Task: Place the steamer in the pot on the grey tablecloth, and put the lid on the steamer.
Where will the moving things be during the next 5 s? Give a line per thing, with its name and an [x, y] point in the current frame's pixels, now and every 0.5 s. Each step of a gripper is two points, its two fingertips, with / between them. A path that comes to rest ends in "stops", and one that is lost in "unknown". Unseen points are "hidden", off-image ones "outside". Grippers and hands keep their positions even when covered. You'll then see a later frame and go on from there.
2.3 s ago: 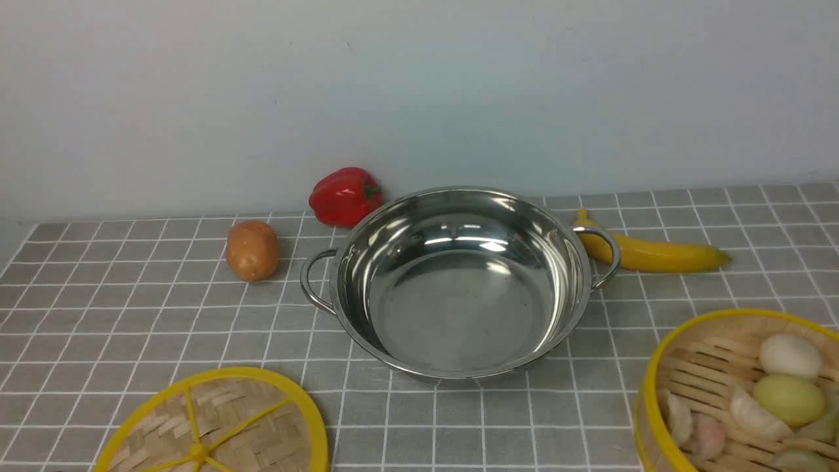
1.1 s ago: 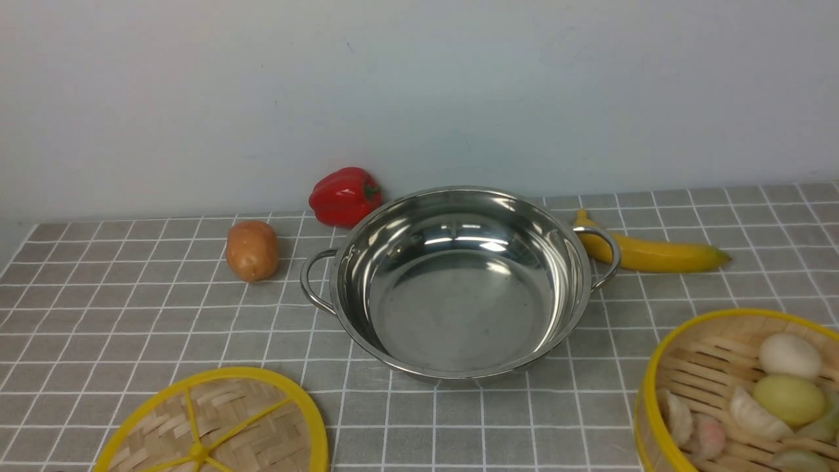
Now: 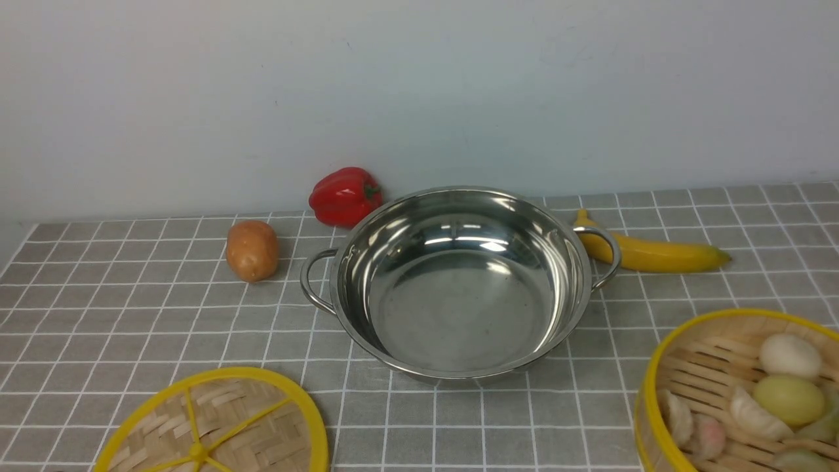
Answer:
yellow-rimmed bamboo steamer with food: [755, 413] [755, 413] [755, 413] [755, 413] [755, 413] [754, 413] [750, 412] [773, 383] [730, 256] [574, 214] [471, 225]
robot's right gripper: outside outside outside outside outside outside outside outside [695, 332]/[701, 324] [512, 263]/[514, 255] [463, 301]/[464, 293]

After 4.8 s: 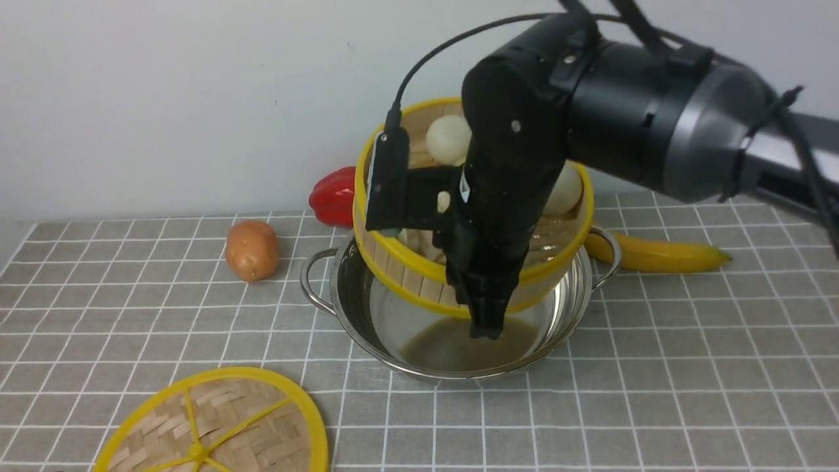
yellow-rimmed bamboo steamer with food: [473, 210] [468, 249] [463, 276] [461, 284] stops
robot's right gripper: [470, 293]/[470, 284] [460, 327]/[460, 319] [459, 355]/[460, 348] [459, 362]/[459, 355] [457, 365]/[459, 328] [453, 346]/[459, 306] [458, 300]/[472, 260] [607, 4]/[607, 4] outside outside outside

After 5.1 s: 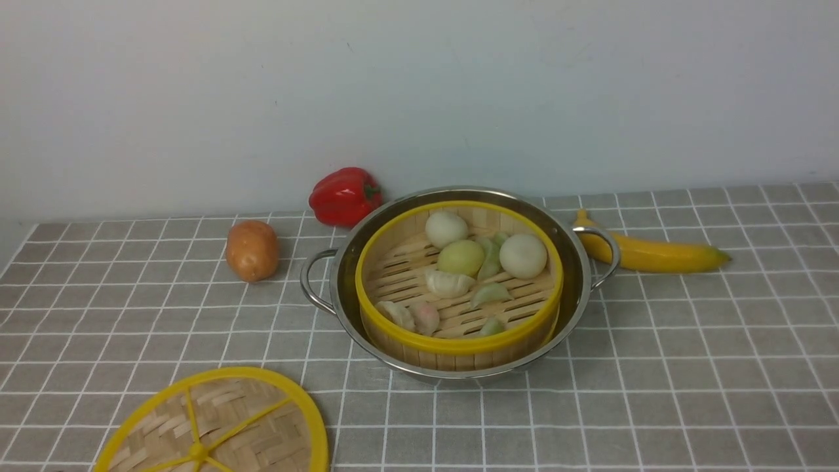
robot's left gripper: outside outside outside outside [41, 465]/[69, 457] outside/[23, 411] outside [79, 433]/[113, 442] outside outside [135, 451]/[159, 467]

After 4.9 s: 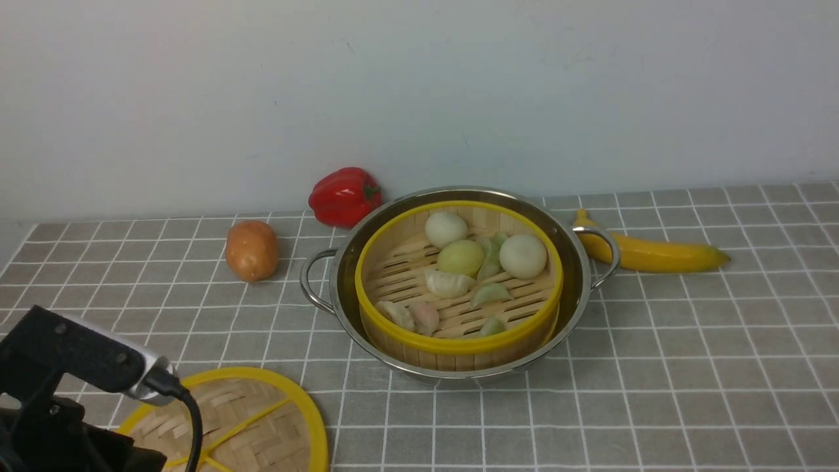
robot's left gripper: [126, 456]/[152, 470] outside [143, 462]/[171, 446] [184, 417]/[206, 423] [195, 450]/[217, 454] [189, 432]/[211, 437] [168, 441]/[192, 443] [149, 399]/[174, 400] [140, 448]/[166, 452] [157, 466]/[184, 468] [175, 436]/[200, 439]

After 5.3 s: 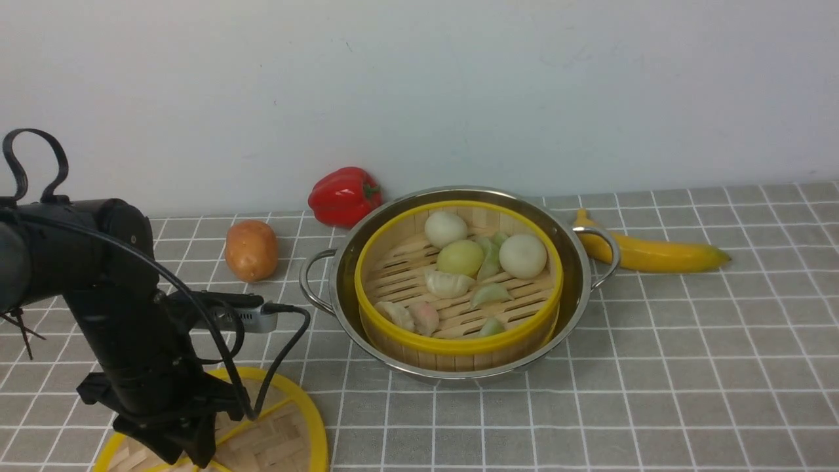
yellow-rimmed woven bamboo lid: [208, 458] [206, 458] [193, 439] [181, 403] [180, 366] [205, 280] [294, 218] [380, 236] [366, 257] [358, 358] [356, 310]
robot's left gripper: [180, 455]/[204, 458] [185, 450]/[205, 453] [176, 455]/[188, 457] [173, 380]/[185, 382] [152, 342]/[165, 344] [170, 271]/[183, 273] [268, 182]/[279, 186] [360, 207]/[369, 215] [340, 226]/[350, 233] [322, 329]/[333, 337] [328, 302]/[337, 310]

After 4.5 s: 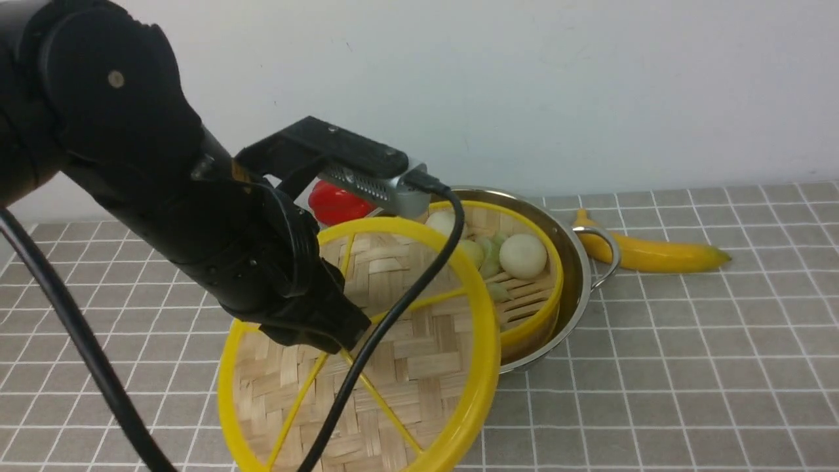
yellow-rimmed woven bamboo lid: [358, 358] [356, 310] [380, 233] [400, 216] [452, 224] [466, 214] [448, 217] [448, 234] [451, 239] [447, 257] [460, 260]
robot's left gripper: [322, 329]/[333, 337] [328, 302]/[337, 310] [347, 165]/[357, 171] [373, 197]/[380, 205] [417, 204]/[423, 213] [440, 191]/[448, 197] [422, 202]/[431, 206] [413, 209]/[422, 213] [423, 210]/[432, 215] [431, 230]/[439, 235] [450, 228]/[458, 234]

